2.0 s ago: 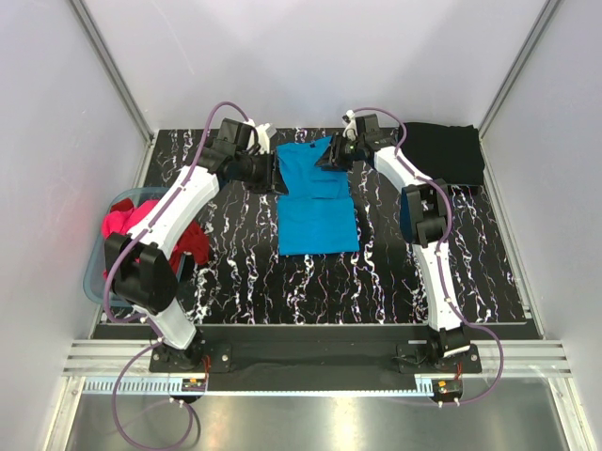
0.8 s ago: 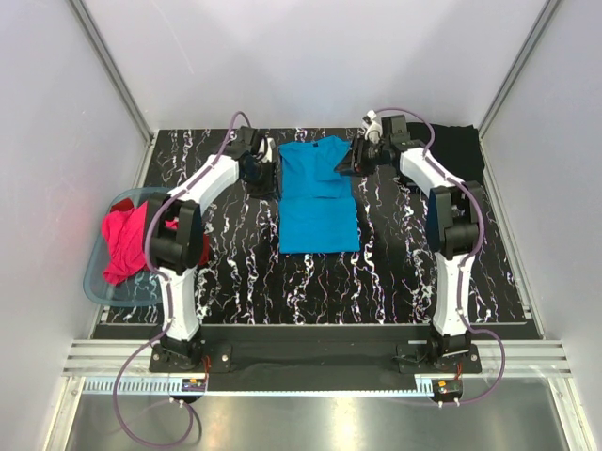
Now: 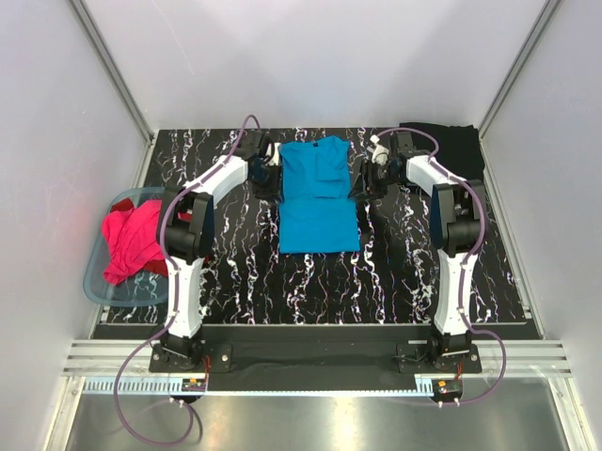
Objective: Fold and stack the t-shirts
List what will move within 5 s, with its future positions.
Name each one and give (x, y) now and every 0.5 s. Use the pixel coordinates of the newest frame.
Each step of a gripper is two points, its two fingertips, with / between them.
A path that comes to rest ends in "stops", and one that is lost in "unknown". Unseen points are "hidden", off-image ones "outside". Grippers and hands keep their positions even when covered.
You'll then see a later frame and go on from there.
blue t-shirt: (317, 197) (317, 197) (317, 197) (318, 195) (319, 194) (319, 194) (319, 194) (319, 194) (321, 199) (324, 212) (325, 207)
left gripper: (283, 202)/(281, 198) (284, 202)/(282, 199) (283, 204)/(282, 201) (284, 198)/(283, 197) (280, 199)/(279, 195) (286, 243)/(284, 236) (290, 250)/(288, 244) (288, 249)/(287, 247) (289, 248)/(288, 246) (289, 260)/(288, 258) (290, 223)/(289, 221)
right gripper: (348, 195)/(355, 199) (348, 200)/(355, 204) (348, 201)/(355, 205) (353, 198)/(355, 200) (356, 196)/(363, 201) (360, 234)/(367, 245) (354, 239)/(362, 247) (352, 239)/(360, 245) (357, 241)/(361, 244) (366, 250)/(369, 253) (366, 216)/(369, 218)

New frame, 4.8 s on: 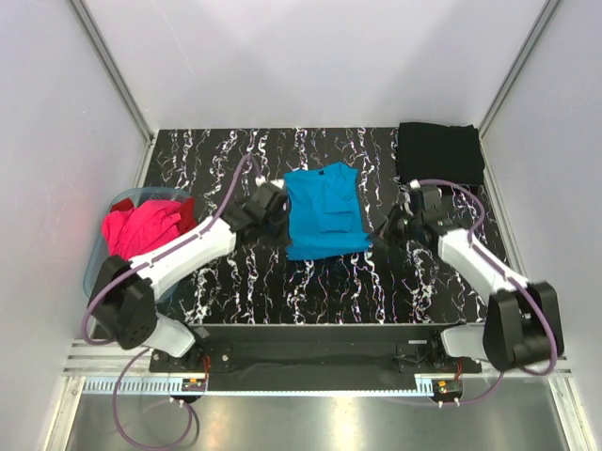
blue t-shirt: (325, 212) (325, 194) (324, 191) (324, 191) (324, 191) (324, 193) (324, 195) (320, 198) (319, 198) stops
left gripper: (291, 244)/(290, 242) (288, 179)/(287, 177) (278, 171)/(274, 163) (282, 183)/(279, 176) (288, 190)/(286, 184) (289, 195)/(287, 189) (288, 198)/(286, 192) (287, 186)/(285, 181) (292, 195)/(290, 190) (299, 169)/(299, 166) (293, 170)/(292, 166)
right gripper: (370, 237)/(373, 240) (357, 172)/(360, 174) (359, 142)/(365, 153) (362, 163)/(370, 173) (357, 187)/(366, 195) (355, 195)/(364, 201) (353, 199)/(362, 204) (349, 214)/(358, 218) (352, 205)/(359, 211) (347, 175)/(353, 179) (346, 167)/(351, 171)

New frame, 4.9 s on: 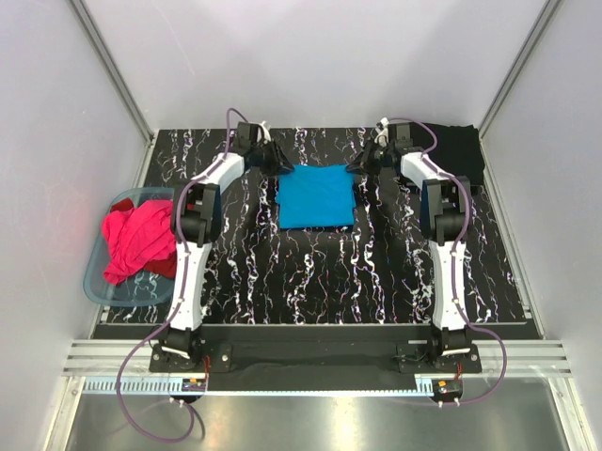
blue t-shirt: (316, 196) (316, 196) (316, 196) (315, 196) (314, 195) (314, 195) (314, 195) (319, 194) (352, 186) (387, 168) (414, 152)
left gripper: (294, 170)/(293, 167) (285, 166)/(290, 159) (288, 186)/(289, 180) (289, 199)/(288, 194) (287, 193)/(286, 188) (289, 189)/(287, 184) (290, 197)/(288, 193) stops
right gripper: (345, 168)/(350, 171) (351, 161)/(358, 169) (350, 184)/(357, 190) (348, 199)/(356, 205) (345, 190)/(354, 199) (342, 174)/(354, 185) (339, 176)/(350, 183) (349, 179)/(353, 180) (375, 163)/(378, 165) (401, 145)/(404, 147) (423, 130)/(426, 132)

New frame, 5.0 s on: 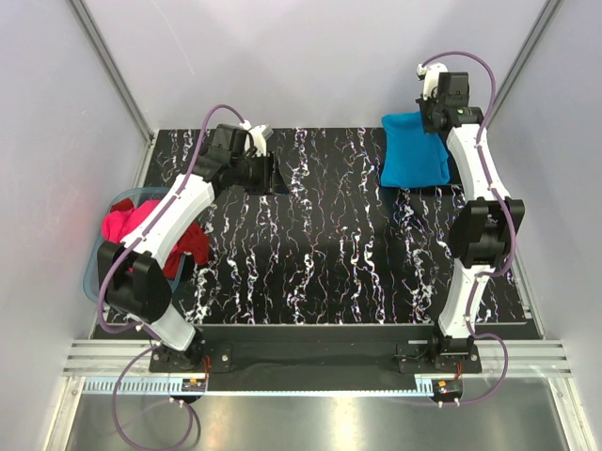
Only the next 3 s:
blue t-shirt: (415, 151) (437, 142) (440, 143) stops
left gripper: (289, 194)/(286, 190) (289, 194)/(286, 190) (291, 195)/(288, 191) (293, 195)/(290, 191) (289, 190)/(286, 186) (282, 191)/(281, 188) (275, 204)/(273, 201)
right gripper: (424, 130)/(427, 132) (459, 118)/(462, 120) (462, 114)/(470, 117) (472, 112)/(479, 116) (416, 147)/(430, 157) (377, 177)/(395, 191) (380, 186)/(398, 201)

